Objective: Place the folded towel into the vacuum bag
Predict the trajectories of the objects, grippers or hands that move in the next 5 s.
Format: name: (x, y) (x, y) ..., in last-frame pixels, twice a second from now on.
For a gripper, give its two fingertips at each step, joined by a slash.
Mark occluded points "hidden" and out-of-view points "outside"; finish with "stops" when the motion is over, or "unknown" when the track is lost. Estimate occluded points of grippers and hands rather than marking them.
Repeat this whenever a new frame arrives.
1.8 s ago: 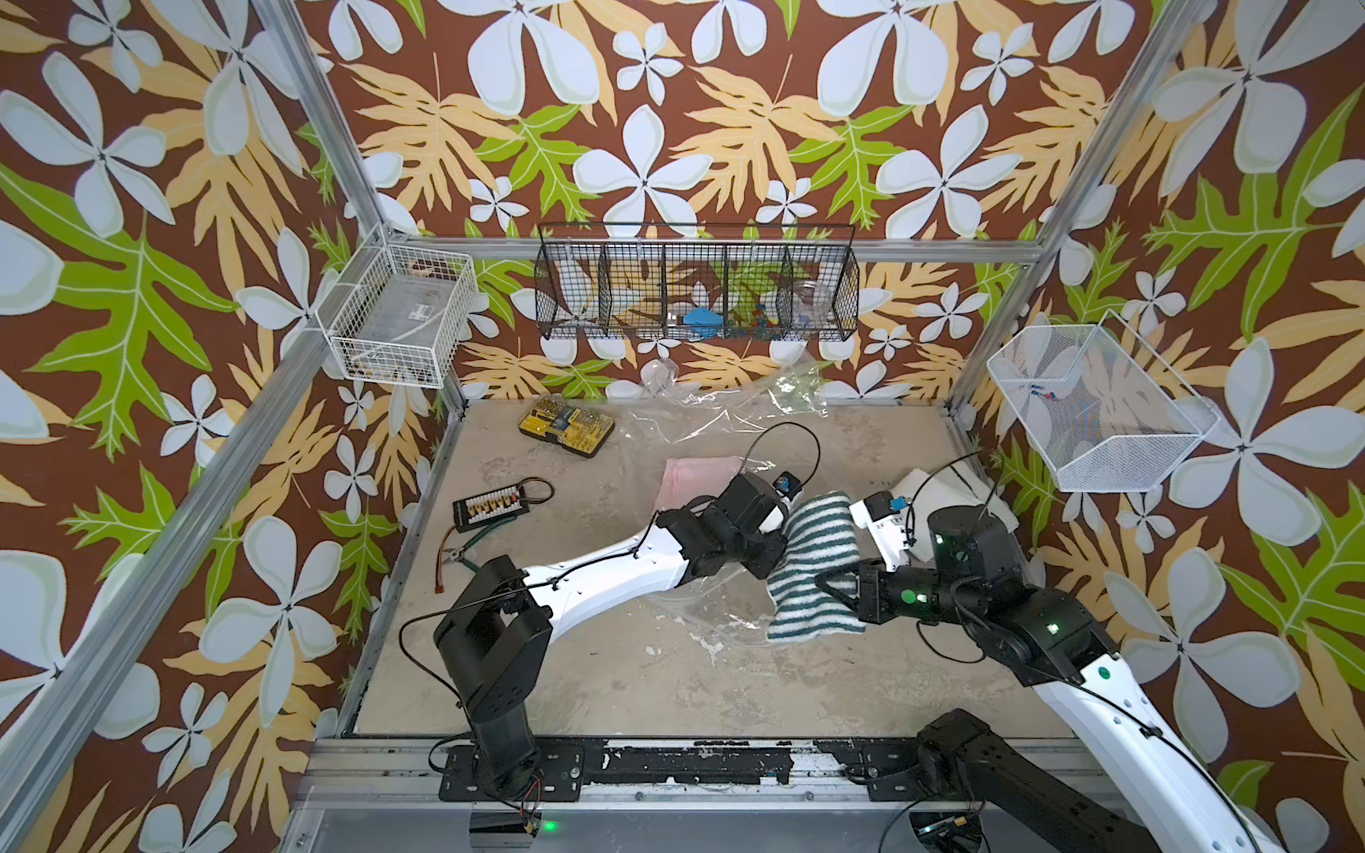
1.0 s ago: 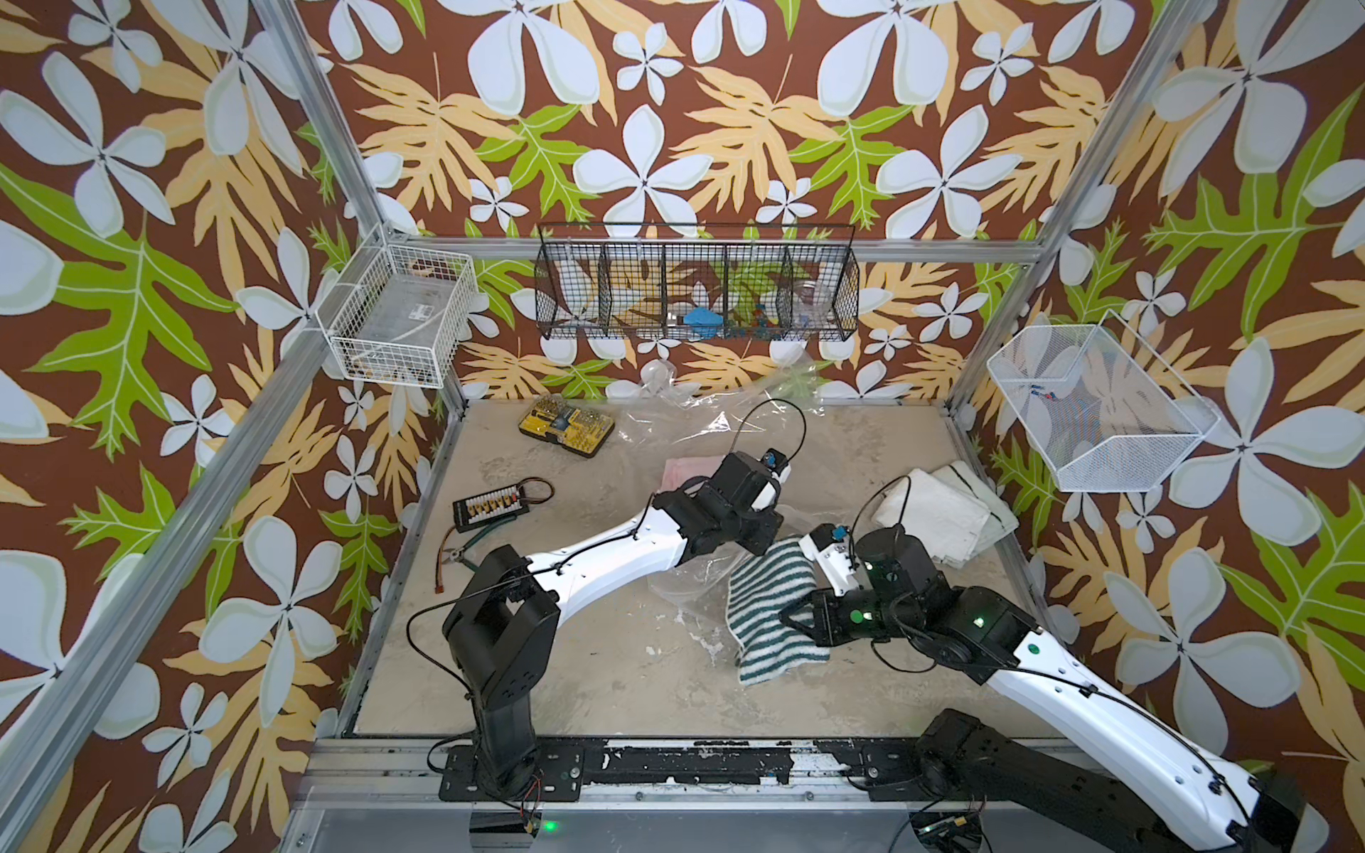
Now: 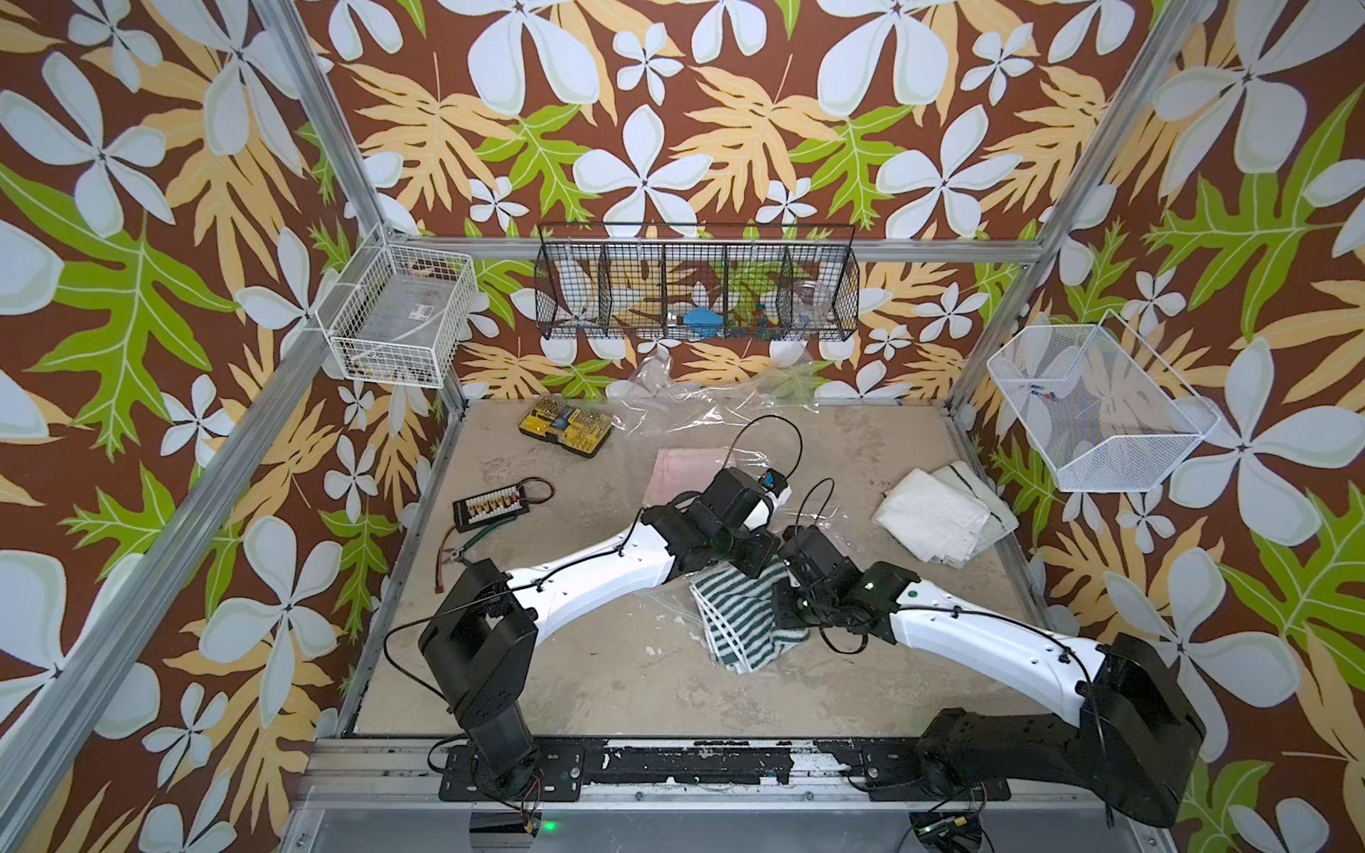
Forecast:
robot's left gripper: (772, 546)/(773, 547) (749, 540)/(764, 551) (689, 553)/(711, 573) (711, 575)/(712, 576) (723, 587)/(724, 587) (724, 581)/(731, 584) (772, 642)/(778, 644) (764, 621)/(765, 621) (770, 619)/(770, 619) (756, 618)/(757, 618) (731, 594)/(748, 604)
robot's right gripper: (775, 605)/(779, 605) (788, 599)/(793, 599) (790, 597)/(794, 597) (784, 590)/(811, 587) (793, 588)/(800, 587) (795, 597)/(808, 594) (793, 598)/(807, 596) (785, 597)/(810, 594) (781, 605)/(784, 605) (760, 625)/(778, 623) (744, 624)/(779, 615)

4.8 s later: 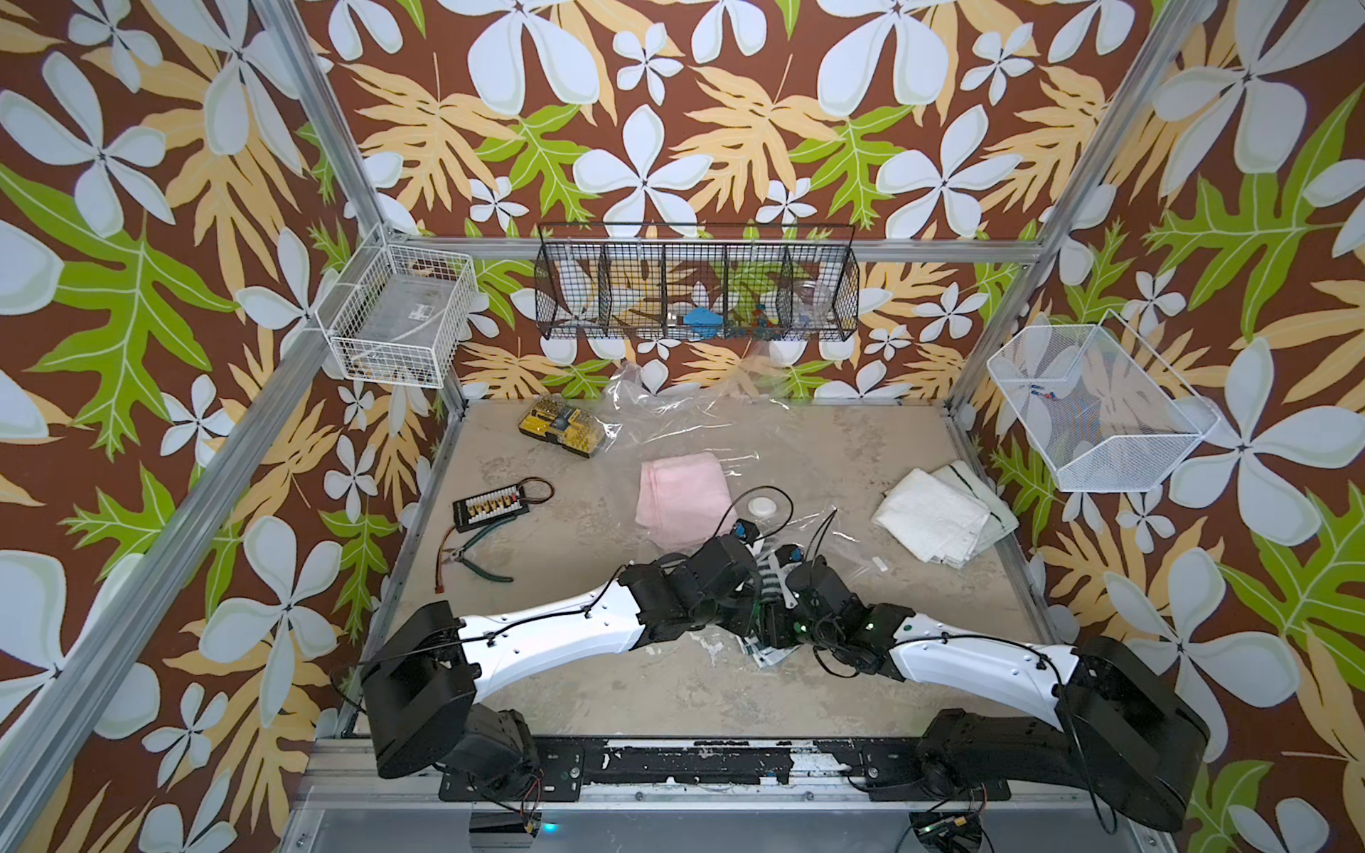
green and white striped towel: (768, 608) (752, 610) (737, 613) (728, 613) (729, 609) (729, 604) (729, 599) (739, 599) (737, 599) (727, 598) (713, 597)
pink folded towel: (685, 499) (679, 497) (673, 496) (670, 494) (670, 491) (671, 490) (674, 489) (684, 493) (686, 510) (661, 516) (636, 522)
clear plastic vacuum bag: (721, 508) (718, 505) (716, 503) (714, 501) (714, 499) (714, 499) (716, 499) (722, 501) (718, 510) (696, 514) (678, 515)
robot's left gripper: (752, 600)/(757, 602) (713, 589)/(741, 609) (724, 574)/(724, 574) (733, 575)/(733, 575) (696, 555)/(721, 573) (663, 568)/(687, 585) (652, 566)/(688, 590) (680, 575)/(703, 596) (733, 593)/(734, 595) (731, 593)/(731, 593) (717, 592)/(718, 592)
robot's right gripper: (752, 622)/(781, 617) (745, 619)/(781, 608) (767, 613)/(776, 610) (738, 600)/(746, 599) (746, 614)/(779, 606) (708, 653)/(751, 626) (736, 639)/(755, 629) (757, 634)/(774, 625) (758, 626)/(773, 617) (721, 622)/(735, 614) (684, 613)/(711, 598)

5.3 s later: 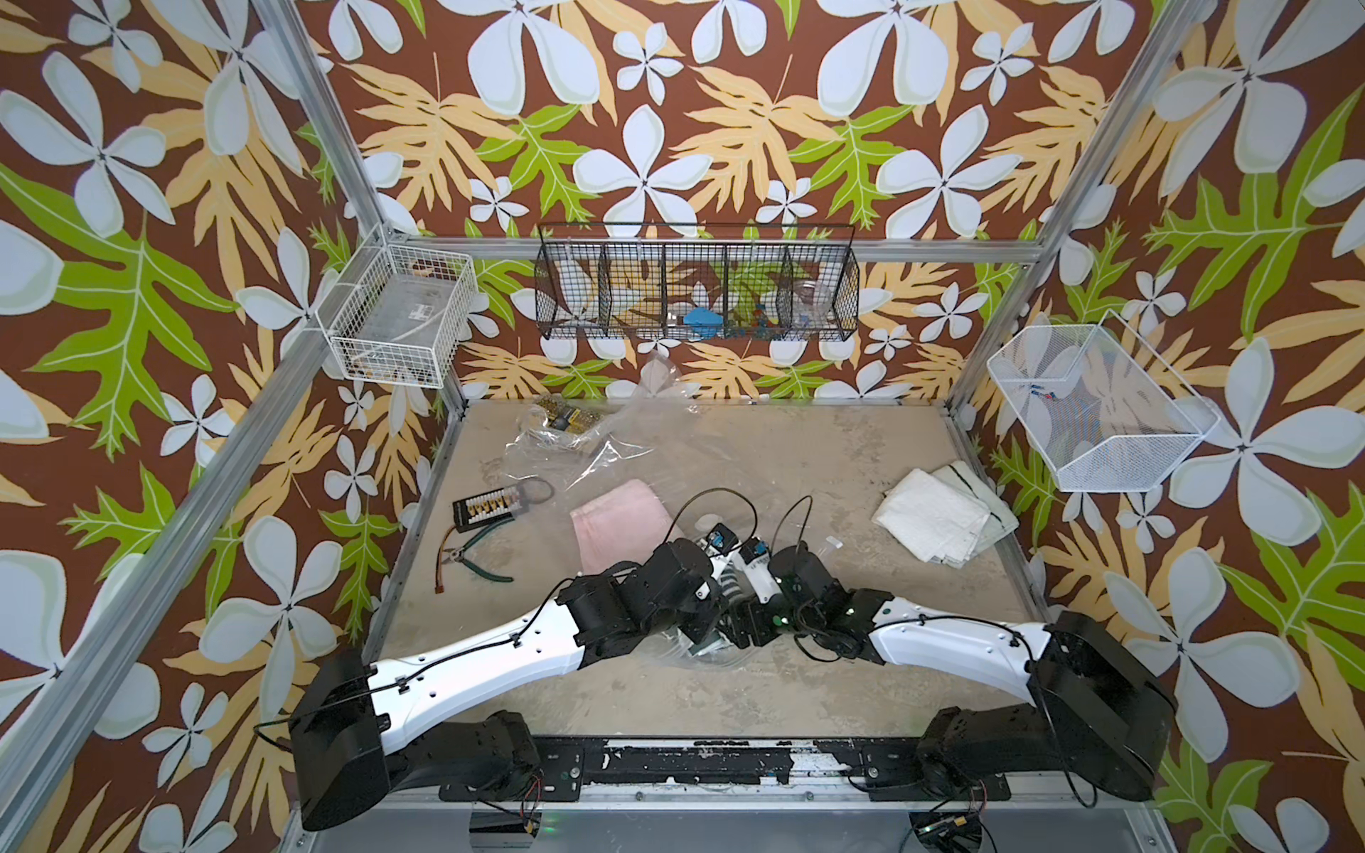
green and white striped towel: (704, 597) (704, 597) (700, 596) (679, 587) (659, 577) (662, 581) (663, 582) (663, 580) (665, 571) stops
pink folded towel: (623, 527) (623, 524) (622, 520) (617, 516) (607, 508) (610, 510) (610, 512) (613, 505) (647, 486) stops
clear plastic vacuum bag: (668, 516) (668, 516) (667, 514) (663, 511) (656, 508) (657, 510) (657, 510) (660, 508) (695, 508) stops
robot's left gripper: (718, 590)/(718, 591) (717, 601)/(718, 602) (716, 591)/(717, 591) (715, 590)/(716, 590) (712, 593)/(712, 594) (707, 617)/(719, 626) (706, 587)/(718, 591) (657, 625)/(670, 625) (640, 599)/(656, 598) (606, 562)/(634, 555) (572, 578)/(603, 563)
robot's right gripper: (713, 623)/(743, 607) (711, 611)/(736, 608) (719, 603)/(741, 603) (688, 597)/(693, 598) (701, 592)/(723, 593) (796, 543)/(831, 547) (744, 540)/(771, 539) (754, 558)/(780, 565) (789, 577)/(821, 588) (801, 543)/(836, 556) (801, 561)/(818, 568)

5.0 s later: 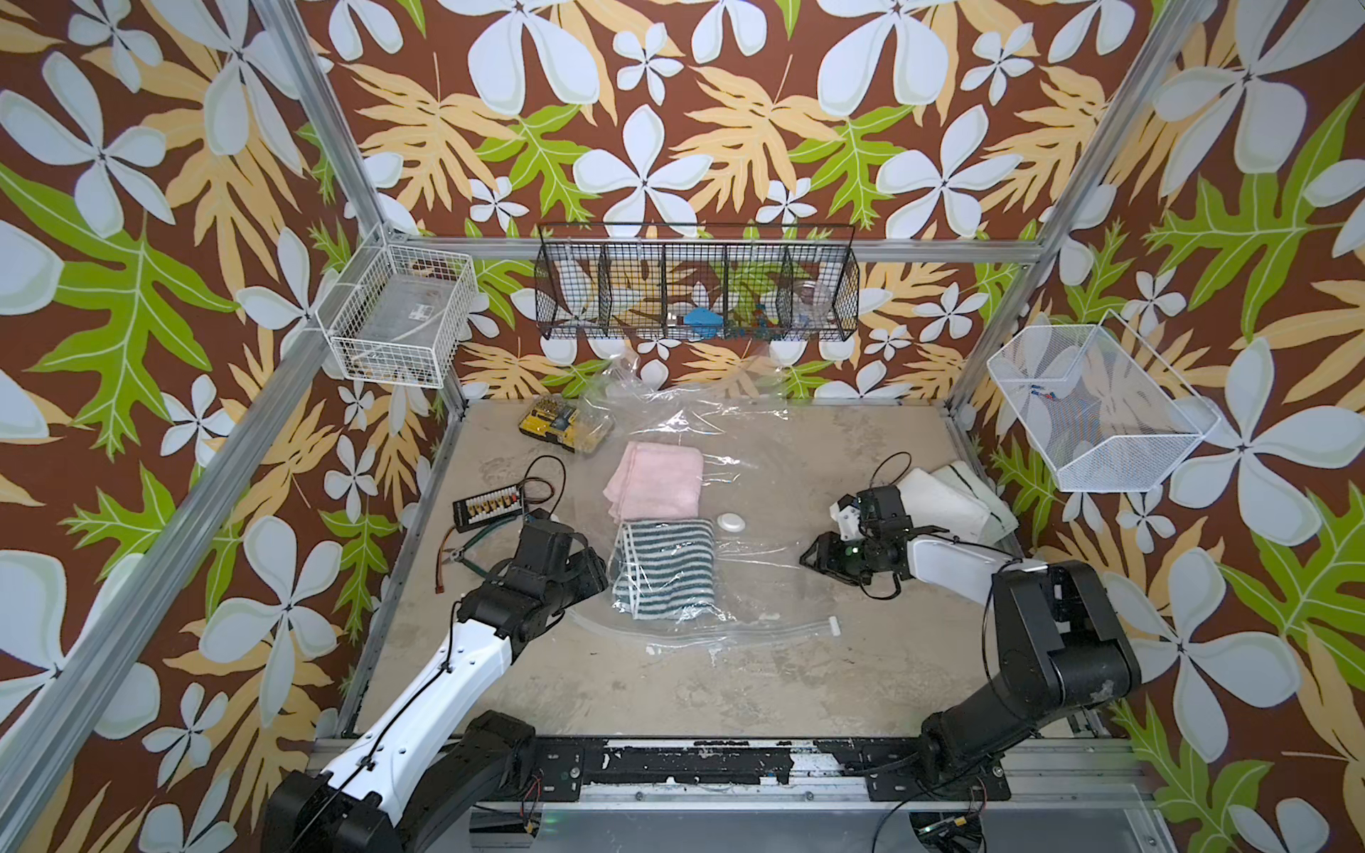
white towel: (932, 516) (932, 516) (932, 516) (931, 521) (846, 540) (778, 556) (775, 561) (776, 557) (777, 554) stops
robot's left gripper: (572, 578)/(603, 563) (650, 537)/(685, 536) (695, 550)/(726, 551) (676, 572)/(704, 570) (679, 580)/(706, 576) (679, 557)/(708, 552) (695, 536)/(724, 533) (724, 549)/(751, 548) (722, 554)/(749, 553) (722, 553)/(749, 553) (732, 541)/(759, 540)
robot's right gripper: (801, 561)/(818, 568) (861, 505)/(903, 519) (886, 492)/(930, 505) (893, 511)/(904, 515) (820, 508)/(824, 508) (752, 580)/(760, 579) (781, 542)/(815, 546) (791, 579)/(818, 581) (790, 565)/(793, 565) (805, 536)/(808, 535) (814, 549)/(820, 548)

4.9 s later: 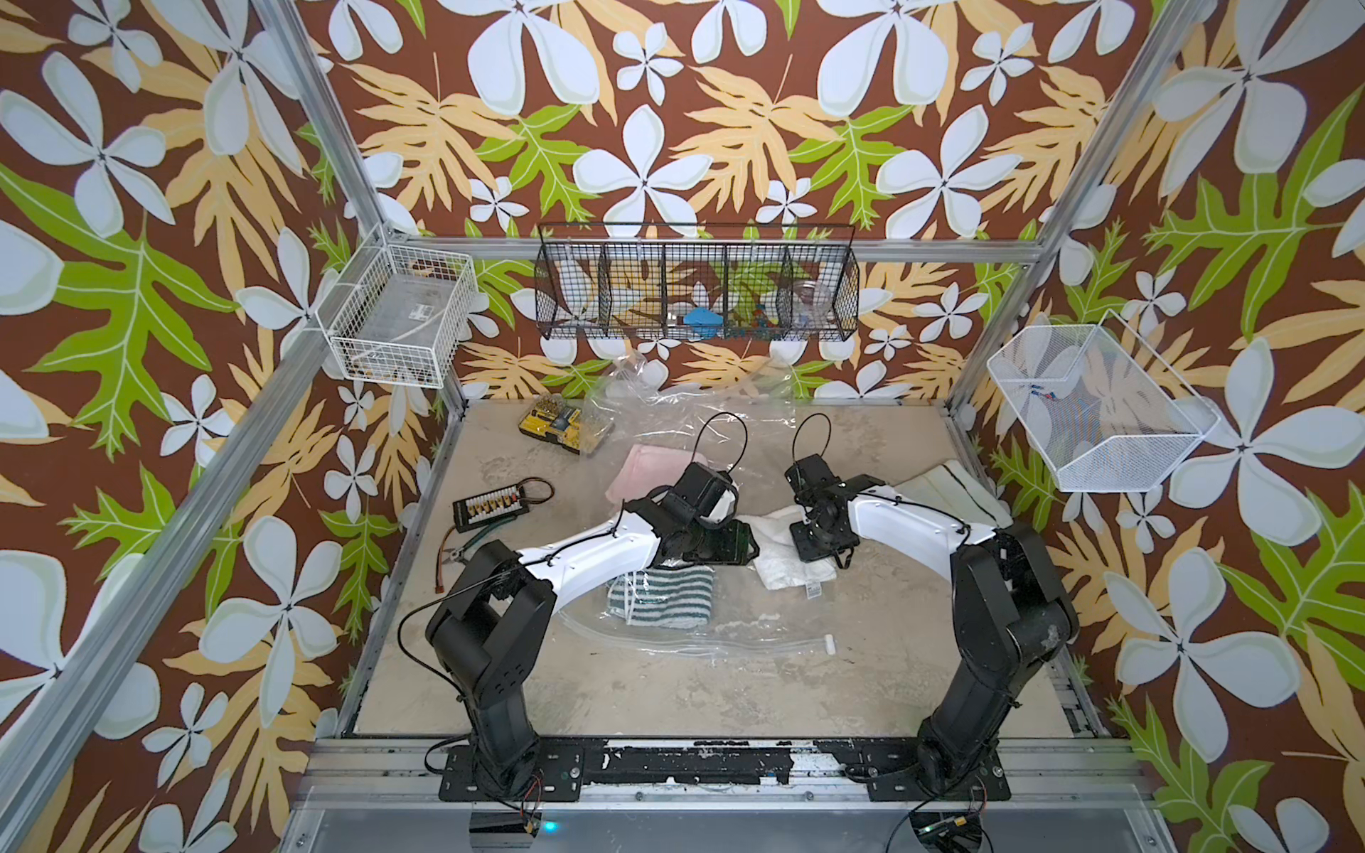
white towel: (787, 548) (783, 550) (783, 550) (771, 554) stops
robot's left gripper: (731, 551)/(758, 551) (730, 518)/(758, 518) (749, 531)/(749, 531) (717, 527)/(730, 526) (752, 561)/(762, 560) (746, 587)/(751, 587) (774, 550)/(778, 550) (757, 559)/(761, 559) (737, 581)/(741, 581) (724, 574)/(728, 574) (693, 568)/(707, 569)
robot's right gripper: (815, 549)/(820, 548) (810, 555)/(815, 554) (810, 562)/(815, 561) (798, 556)/(808, 556) (784, 560)/(822, 559) (789, 561)/(806, 561) (790, 554)/(803, 553) (767, 567)/(774, 565) (752, 561)/(757, 559) (734, 583)/(761, 571) (750, 572)/(765, 563)

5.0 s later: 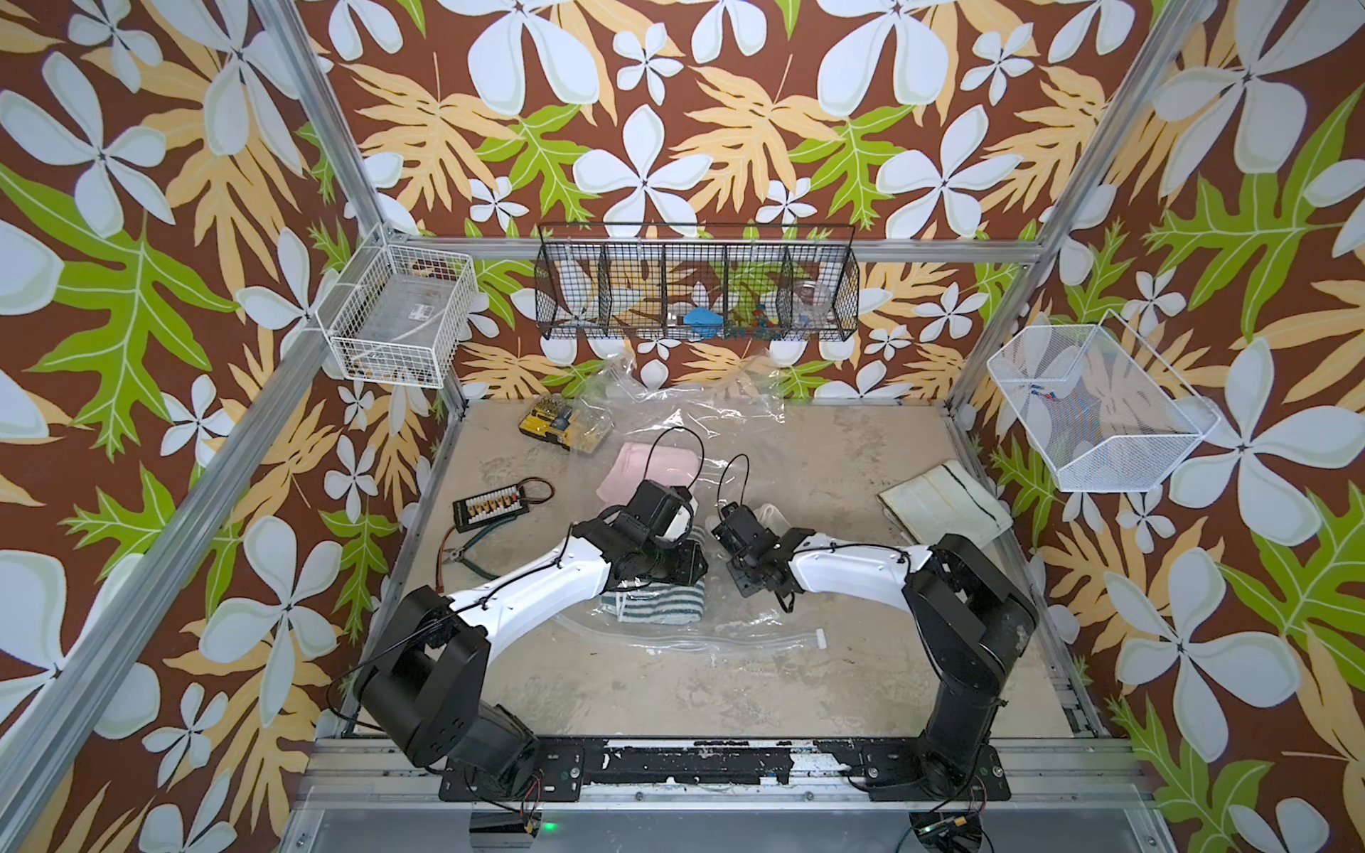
green and white striped towel: (655, 574) (668, 574) (668, 574) (670, 575) (670, 581) (674, 586) (685, 585) (687, 586) (689, 586) (714, 590) (723, 591)
white towel: (770, 554) (808, 531) (827, 559) (820, 577) (781, 642) (751, 645) (755, 618) (728, 633) (733, 610) (771, 570) (784, 542)
robot's left gripper: (693, 568)/(707, 569) (726, 604)/(748, 632) (706, 626)/(717, 660) (719, 607)/(719, 608) (731, 556)/(732, 557) (738, 541)/(739, 542) (753, 537)/(754, 537) (756, 542)/(757, 542) (757, 513)/(758, 513) (763, 550)/(763, 550) (768, 555)/(768, 555)
robot's right gripper: (750, 572)/(765, 563) (801, 539)/(812, 536) (825, 580)/(836, 578) (819, 591)/(830, 589) (762, 667)/(771, 661) (746, 687)/(754, 679) (757, 631)/(767, 626) (734, 660)/(743, 652) (742, 628)/(749, 618) (794, 605)/(805, 602) (789, 564)/(800, 561)

